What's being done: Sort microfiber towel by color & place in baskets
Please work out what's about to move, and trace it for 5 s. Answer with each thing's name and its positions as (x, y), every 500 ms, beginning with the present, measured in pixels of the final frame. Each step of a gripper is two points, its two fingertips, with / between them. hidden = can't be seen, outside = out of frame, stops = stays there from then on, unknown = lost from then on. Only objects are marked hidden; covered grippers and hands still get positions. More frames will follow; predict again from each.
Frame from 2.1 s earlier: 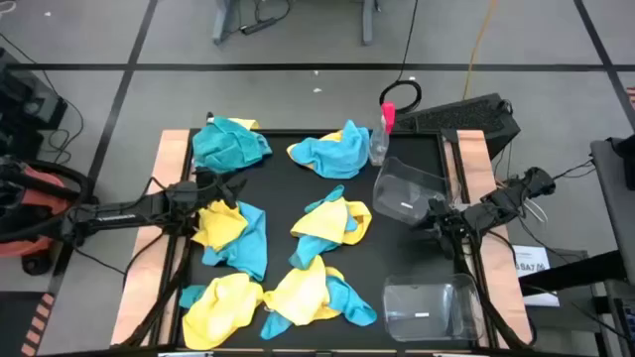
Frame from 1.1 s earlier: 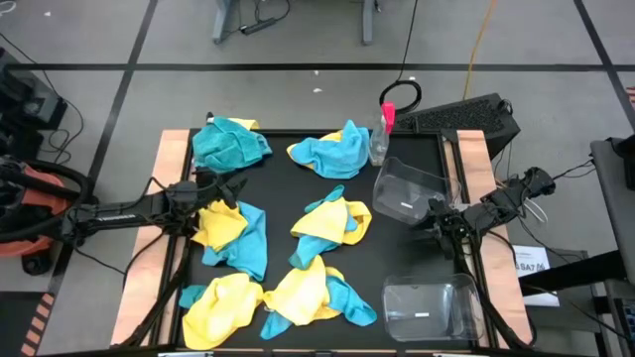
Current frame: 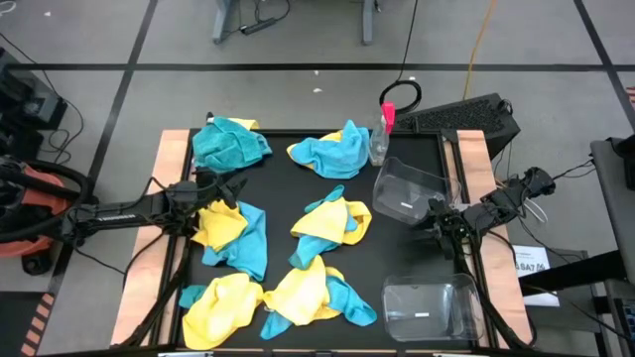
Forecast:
right gripper: (410, 228)/(415, 239) (410, 228)/(415, 239) (409, 226)/(414, 237) (407, 222)/(412, 234) (405, 217)/(411, 231) (397, 212)/(405, 230) (379, 208)/(387, 231) (360, 194)/(364, 214) (341, 163)/(344, 179) (336, 153)/(338, 168) (340, 156)/(341, 161)

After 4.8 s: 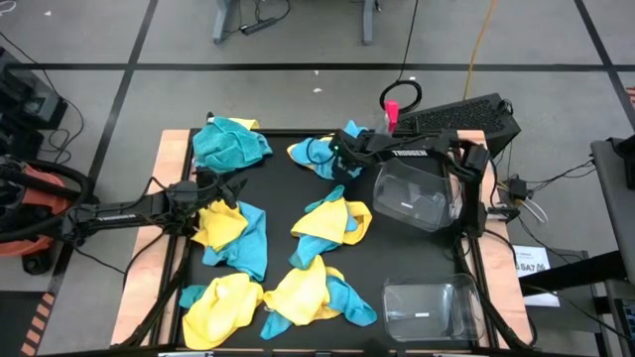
blue microfiber towel: (333, 153) (330, 157) (353, 146) (373, 163) (394, 179) (406, 190) (407, 192) (408, 194) stops
right gripper: (339, 159)/(340, 165) (341, 152)/(342, 157) (375, 131)/(376, 136) (386, 150)/(387, 155) (397, 169)/(398, 174) (402, 182)/(403, 188) (396, 187)/(397, 193) (390, 191)/(392, 198) (386, 181)/(388, 188) (382, 168)/(384, 174) (384, 165)/(386, 171)

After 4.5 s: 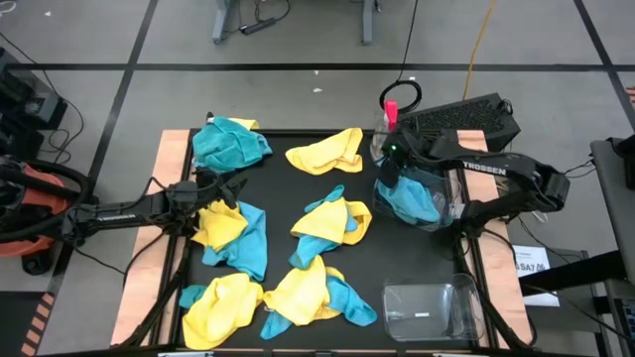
right gripper: (382, 168)/(384, 174) (384, 165)/(386, 171) (386, 163)/(388, 169) (387, 162)/(389, 168) (387, 162)/(389, 168) (391, 176)/(394, 182) (389, 198)/(393, 206) (390, 192)/(394, 208) (386, 198)/(390, 217) (379, 202)/(384, 220) (379, 209)/(383, 223)

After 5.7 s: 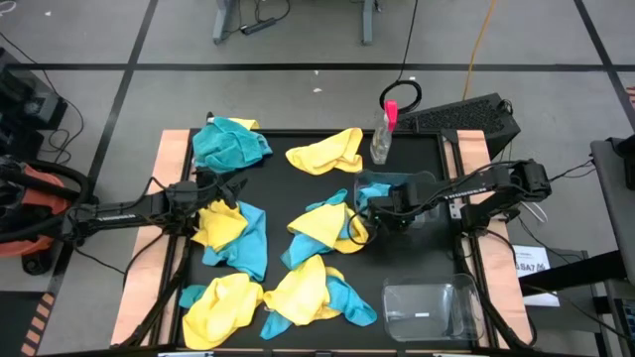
blue microfiber towel: (391, 202) (396, 209) (396, 217) stops
yellow microfiber towel: (328, 153) (328, 153) (328, 153) (328, 153) (328, 153) (328, 153) (328, 153) (328, 153) (326, 155) (320, 163) (320, 180)
clear plastic basket: (396, 199) (405, 206) (406, 213) stops
right gripper: (377, 218)/(380, 226) (381, 224)/(384, 232) (385, 233)/(388, 241) (388, 235)/(392, 246) (385, 225)/(391, 243) (371, 200)/(375, 221) (351, 173)/(354, 193) (337, 154)/(339, 174) (334, 160)/(336, 174) (331, 165)/(332, 170) (338, 173)/(339, 178)

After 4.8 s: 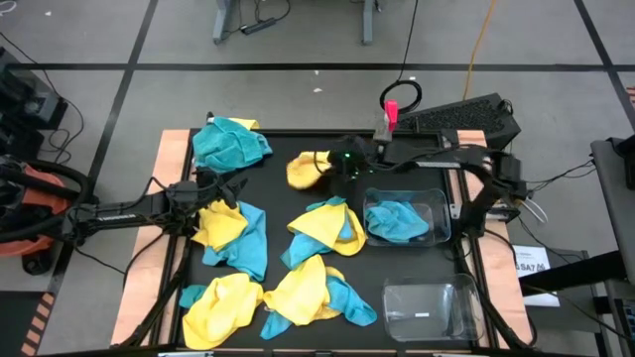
yellow microfiber towel: (316, 169) (333, 198) (376, 231) (429, 252) (426, 272) (420, 299) (419, 301) (417, 303) (416, 305) stops
right gripper: (329, 166)/(330, 171) (356, 187)/(358, 192) (405, 213)/(408, 217) (454, 220)/(458, 224) (449, 249)/(453, 253) (444, 283)/(448, 286) (435, 285)/(440, 288) (427, 286)/(432, 290) (419, 288)/(425, 292) (415, 288)/(421, 293) (412, 289)/(418, 294)

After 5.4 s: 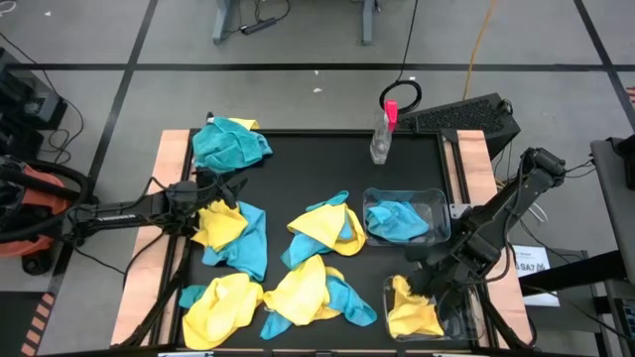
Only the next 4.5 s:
right gripper: (409, 290)/(415, 295) (401, 304)/(407, 309) (397, 305)/(405, 313) (399, 299)/(412, 312) (393, 290)/(409, 307) (372, 261)/(384, 280) (352, 234)/(360, 255) (340, 227)/(346, 247) (335, 224)/(338, 233) (332, 215)/(334, 221)

